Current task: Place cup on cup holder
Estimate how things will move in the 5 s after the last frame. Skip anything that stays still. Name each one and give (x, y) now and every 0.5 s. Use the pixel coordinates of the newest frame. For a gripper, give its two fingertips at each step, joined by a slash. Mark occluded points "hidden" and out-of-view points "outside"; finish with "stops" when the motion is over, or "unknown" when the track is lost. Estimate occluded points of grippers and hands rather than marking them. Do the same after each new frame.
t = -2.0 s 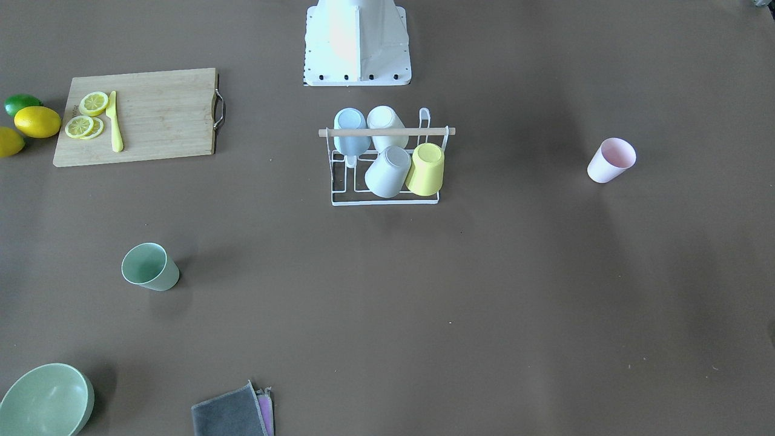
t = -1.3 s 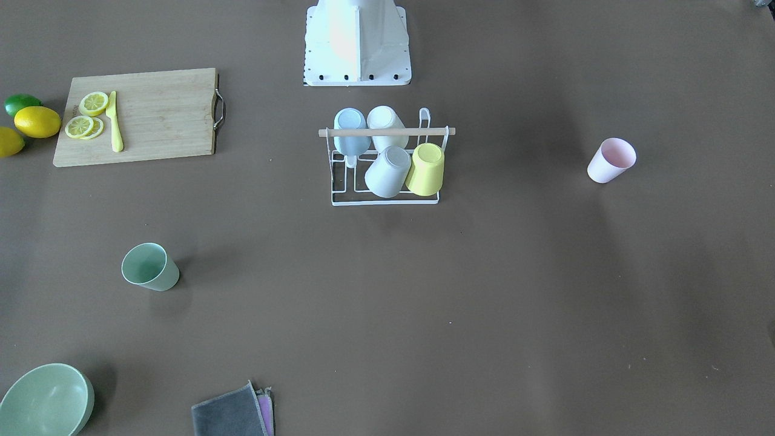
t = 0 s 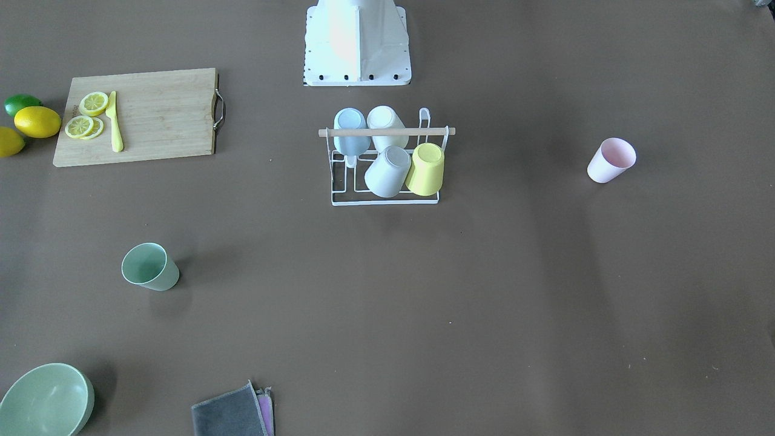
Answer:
robot's left gripper: outside outside outside/(768, 221) (772, 220)/(715, 212) (733, 223)/(678, 212) (685, 223)/(638, 206) (655, 216)/(613, 195) (636, 202)/(598, 181) (625, 189)/(589, 168) (628, 179)/(593, 157) (627, 176)/(593, 155)
robot's right gripper: outside outside outside outside outside (53, 244)/outside (119, 246)/(62, 260) (147, 287)/(91, 299) (159, 317)/(105, 330) (158, 313)/(105, 327) (164, 308)/(112, 323)

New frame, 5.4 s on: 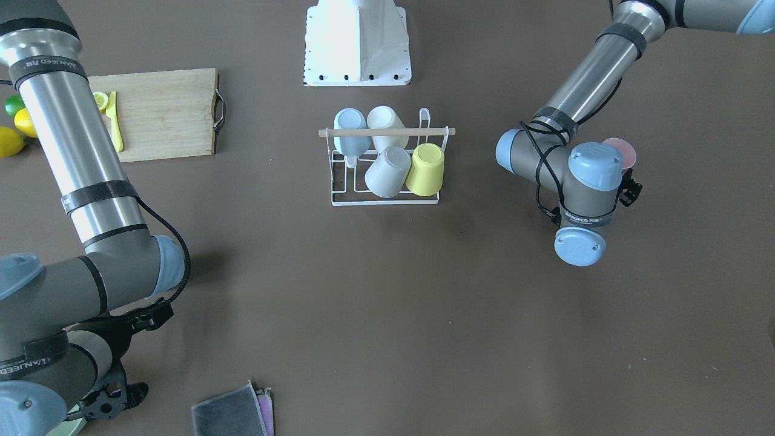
pink cup: (612, 160) (612, 159) (612, 157) (614, 156) hidden hidden hidden (660, 205) (641, 185) (615, 157) (575, 124)
mint green cup: hidden hidden hidden hidden hidden hidden (140, 268) (138, 289) (155, 285) (179, 273) (216, 254)
robot's left gripper: (627, 170)/(593, 149) (629, 162)/(594, 142) (632, 158)/(597, 138) (635, 155)/(600, 136) (636, 154)/(604, 136) (635, 154)/(608, 138) (656, 160)/(628, 144) (683, 190)/(652, 171) (684, 210)/(648, 191) (640, 190)/(604, 171) (563, 131)/(534, 112)
robot's right gripper: (163, 303)/(113, 317) (167, 296)/(117, 308) (177, 286)/(129, 297) (187, 276)/(140, 286) (188, 269)/(142, 280) (177, 265)/(139, 275) (160, 268)/(124, 276) (169, 279)/(129, 292) (191, 275)/(146, 293) (209, 268)/(167, 291) (254, 264)/(215, 293)

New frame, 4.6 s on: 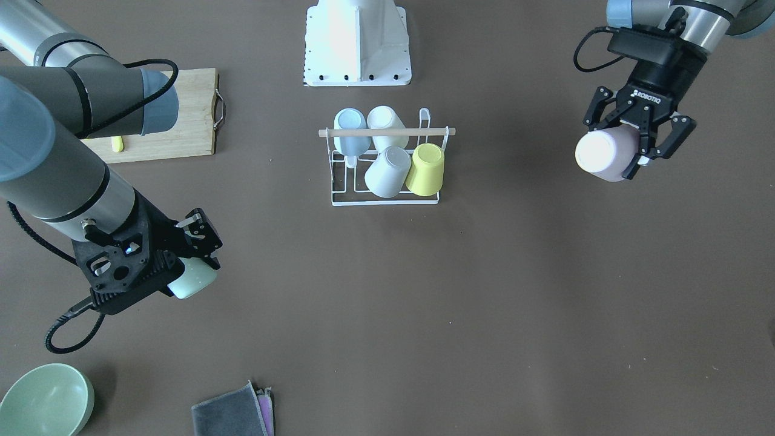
pink cup: (609, 151) (565, 116) (521, 81) (485, 70) (456, 83) (435, 94) (434, 95) (434, 96) (433, 99) (428, 111) (424, 122)
mint green cup: (184, 270) (225, 249) (265, 229) (302, 203) (334, 172) (359, 150) (359, 152) (359, 154) (359, 156) (355, 157) (350, 157)
robot's left gripper: (624, 180)/(589, 162) (549, 119)/(522, 100) (504, 91)/(480, 70) (477, 108)/(453, 84) (450, 120)/(428, 96) (434, 119)/(414, 94) (431, 117)/(412, 91) (432, 119)/(412, 93) stops
robot's right gripper: (216, 267)/(175, 291) (266, 259)/(228, 291) (310, 221)/(279, 257) (359, 164)/(337, 200) (382, 132)/(362, 168) (386, 149)/(365, 182) (394, 161)/(374, 193) (390, 154)/(371, 186) (383, 149)/(365, 180) (380, 152)/(361, 183) (372, 151)/(353, 182)

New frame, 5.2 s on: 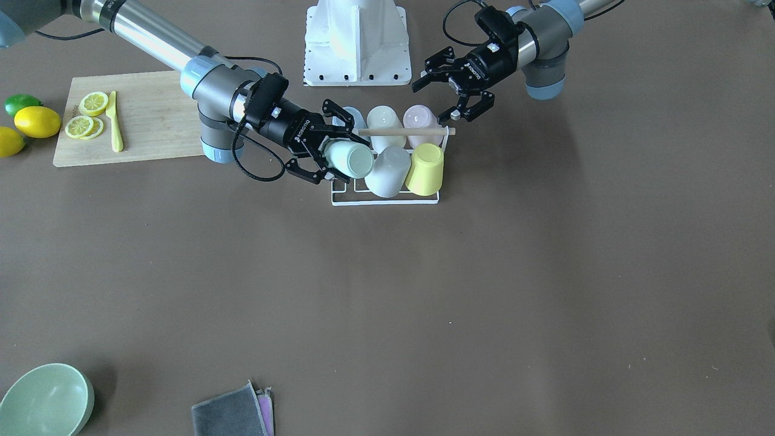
robot's left gripper: (437, 120)/(413, 90) (482, 128)/(446, 100) (598, 200)/(543, 185) (708, 228)/(649, 223) outside/(743, 205) outside outside outside outside stops
robot's right gripper: (372, 151)/(353, 182) (375, 139)/(349, 182) (368, 150)/(335, 196) (343, 193)/(290, 234) (237, 267)/(169, 289) (135, 273)/(69, 273) (16, 230)/outside outside outside outside outside

